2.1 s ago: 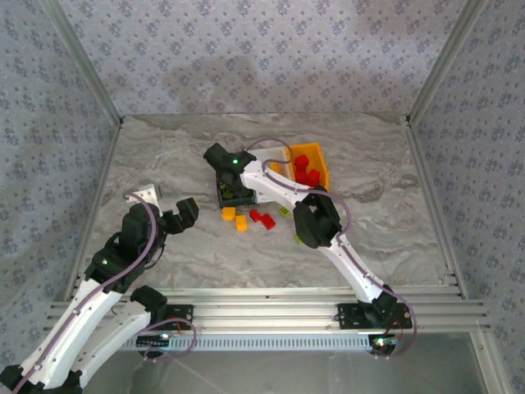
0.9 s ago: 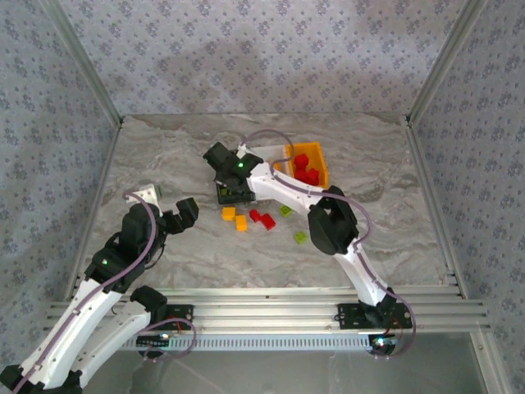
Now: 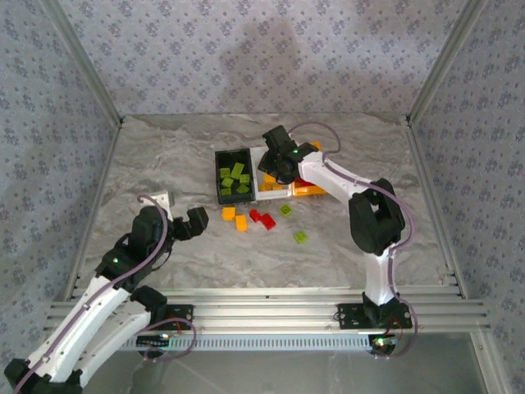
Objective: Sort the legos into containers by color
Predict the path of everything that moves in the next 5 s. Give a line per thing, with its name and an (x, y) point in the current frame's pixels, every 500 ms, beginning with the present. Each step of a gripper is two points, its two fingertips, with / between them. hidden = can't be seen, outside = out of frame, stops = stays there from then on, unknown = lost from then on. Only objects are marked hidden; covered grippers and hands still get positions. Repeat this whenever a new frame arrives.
orange square lego brick: (228, 213) hidden hidden hidden hidden hidden hidden (262, 167) (262, 167) (262, 167) hidden
robot's left gripper: (175, 217)/(202, 210) (207, 221)/(226, 219) (216, 211)/(236, 210) (221, 208)/(235, 208) (220, 214)/(231, 214) (244, 190)/(255, 191) (269, 164)/(283, 164) (257, 164)/(284, 164) (214, 201)/(241, 199) (187, 216)/(215, 212) (176, 228)/(203, 222)
robot's right gripper: (265, 167)/(278, 173) (271, 174)/(286, 179) (284, 189)/(298, 194) (291, 188)/(306, 193) (291, 189)/(306, 194) (308, 191)/(323, 198) (313, 201)/(327, 208) (295, 223)/(313, 227) (294, 238)/(309, 237) (275, 217)/(283, 216) (230, 168)/(240, 167)

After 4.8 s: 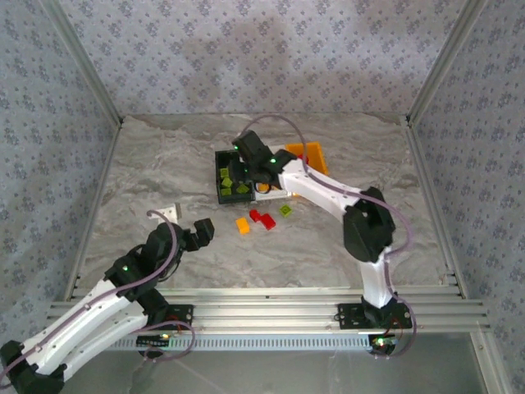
orange lego brick: (243, 225) (243, 225) (243, 226) (250, 206) (257, 186) (263, 171) (264, 173) stops
long red lego brick: (267, 221) (267, 221) (267, 221) (267, 221) (267, 221) (267, 221) (267, 221) (268, 222) (270, 227) (273, 233) (274, 237)
robot's left gripper: (179, 226)/(207, 220) (173, 231)/(201, 224) (171, 230)/(198, 223) (170, 231)/(197, 223) (170, 232)/(197, 224) stops
robot's right gripper: (235, 172)/(243, 171) (229, 171)/(245, 169) (238, 222)/(252, 216) (236, 226)/(247, 222) (243, 214)/(252, 212) (255, 161)/(268, 162) (244, 193)/(260, 190) (245, 209)/(255, 205) (246, 217)/(261, 212) (241, 235)/(257, 229) (251, 237)/(258, 234)

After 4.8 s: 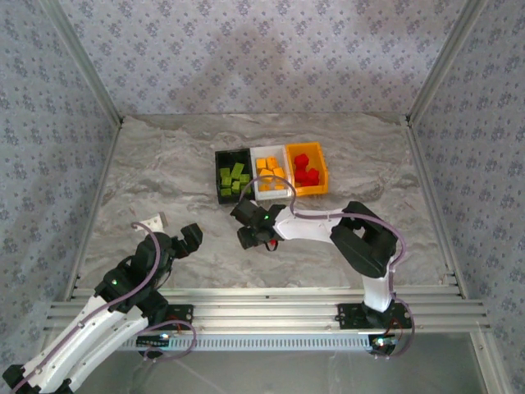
long red lego brick: (274, 236) (275, 237) (276, 237) (276, 238) (276, 238) hidden hidden hidden hidden (311, 171) (311, 171)
robot's left gripper: (169, 236)/(195, 226) (178, 234)/(204, 226) (219, 222)/(245, 223) (252, 215)/(276, 222) (267, 223)/(286, 232) (272, 232)/(281, 237) (267, 215)/(274, 219) (297, 161)/(305, 164) (305, 145)/(323, 148) (264, 162)/(288, 165) (205, 207)/(230, 206)
robot's right gripper: (247, 239)/(260, 233) (255, 231)/(263, 228) (293, 167)/(301, 168) (294, 162)/(311, 166) (304, 174)/(322, 179) (307, 177)/(325, 183) (310, 186)/(328, 192) (317, 203)/(335, 210) (313, 210)/(331, 216) (287, 211)/(306, 213) (277, 209)/(293, 208)

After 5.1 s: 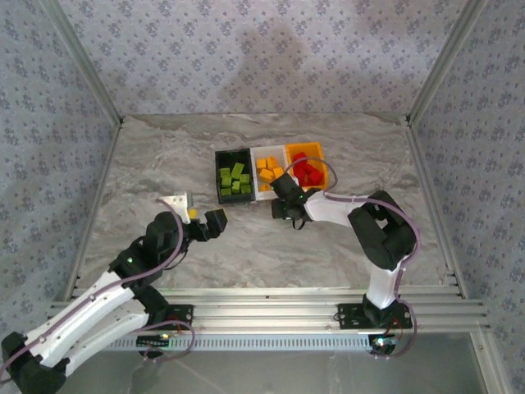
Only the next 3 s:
robot's left gripper: (196, 211)/(222, 210) (174, 222)/(202, 217) (160, 228)/(189, 219) (145, 208)/(176, 196) (123, 202)/(151, 191) (143, 194)/(172, 189) (141, 193)/(169, 188)
robot's right gripper: (278, 210)/(291, 209) (253, 206)/(262, 204) (228, 169)/(245, 168) (259, 167)/(286, 166) (321, 178)/(350, 187) (356, 187)/(388, 195) (358, 191)/(386, 196)

